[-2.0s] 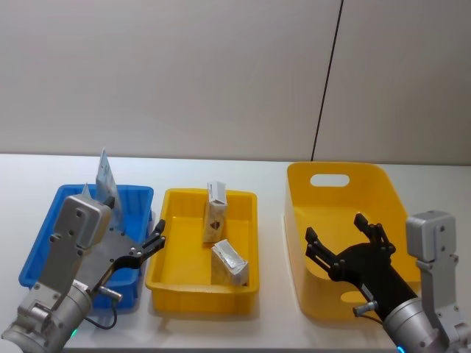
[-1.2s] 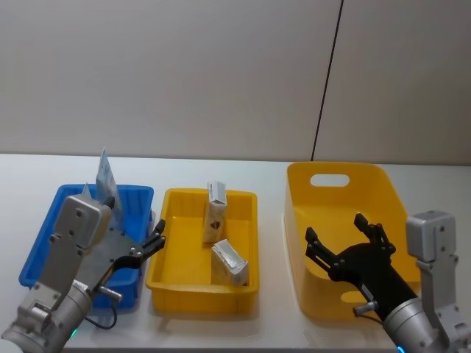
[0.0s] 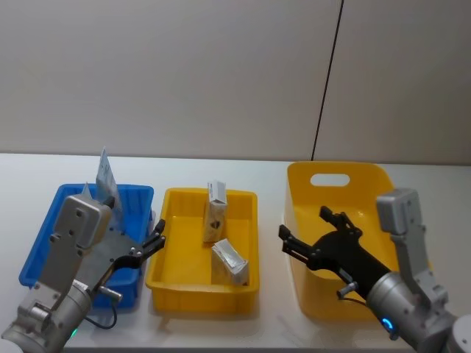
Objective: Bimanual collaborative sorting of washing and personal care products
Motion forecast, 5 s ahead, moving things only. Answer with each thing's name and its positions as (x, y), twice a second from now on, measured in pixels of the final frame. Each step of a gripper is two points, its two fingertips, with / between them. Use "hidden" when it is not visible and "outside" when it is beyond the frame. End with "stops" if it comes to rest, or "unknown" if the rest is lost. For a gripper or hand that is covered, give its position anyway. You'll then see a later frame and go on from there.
small white and beige carton: (230, 265) (230, 265) (230, 265) (230, 265) (230, 265) (230, 267) (233, 251) (247, 213) (297, 181) (366, 192) (398, 257)
robot's right gripper: (280, 229)/(319, 209) (242, 229)/(279, 210) (215, 233)/(253, 218) (201, 247)/(239, 234) (202, 260)/(230, 251) (212, 260)/(226, 255) (220, 235)/(232, 230) (238, 191)/(247, 187) (293, 158)/(301, 155) (366, 168)/(376, 166) (398, 196)/(429, 193)

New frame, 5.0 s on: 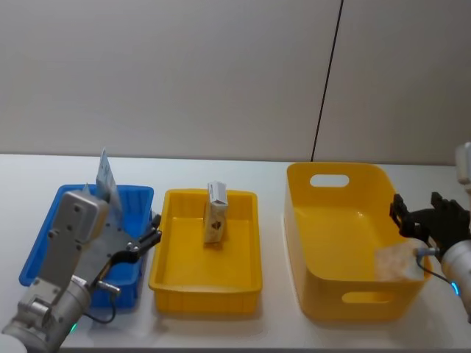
small white and beige carton: (400, 262) (360, 269) (339, 281) stops
light blue and white tube with red logo: (91, 233) (91, 233) (91, 233) (91, 233) (91, 233) (94, 230) (95, 225) (104, 204) (127, 186) (171, 171) (209, 162)
robot's left gripper: (109, 196)/(157, 219) (87, 191)/(137, 207) (68, 202)/(117, 211) (60, 211)/(109, 217) (73, 213)/(111, 217) (84, 213)/(103, 215) (87, 207)/(102, 209) (94, 183)/(107, 186) (122, 164)/(135, 168) (168, 148)/(180, 153) (208, 139)/(220, 145)
robot's right gripper: (398, 197)/(430, 194) (393, 197)/(446, 188) (384, 191)/(437, 175) (377, 188)/(431, 170) (375, 188)/(428, 168) (374, 188)/(428, 168) (374, 187)/(428, 167) (374, 187)/(428, 167) (374, 187)/(428, 167) (356, 192)/(407, 169) (315, 199)/(360, 171)

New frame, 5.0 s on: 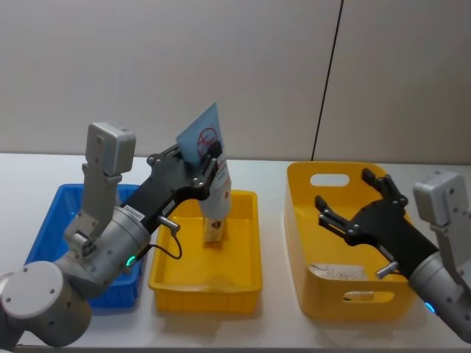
light blue and white tube with red logo: (208, 162) (224, 159) (239, 157) (246, 157) (248, 157) (250, 157) (255, 157) (261, 158) (283, 154) (342, 152) (355, 228)
robot's left gripper: (205, 139)/(217, 145) (227, 135)/(239, 142) (240, 135)/(252, 142) (246, 135)/(258, 142) (248, 135)/(260, 142) (249, 135)/(261, 143) (249, 135)/(261, 143) (243, 129)/(270, 146) (234, 124)/(279, 153) stops
robot's right gripper: (317, 198)/(363, 171) (278, 204)/(319, 172) (259, 206)/(297, 173) (253, 207)/(291, 173) (250, 207)/(287, 173) (242, 206)/(278, 172) (237, 197)/(264, 171) (247, 184)/(259, 174) (281, 171)/(286, 168) (332, 168)/(340, 165) (388, 179)/(420, 171)

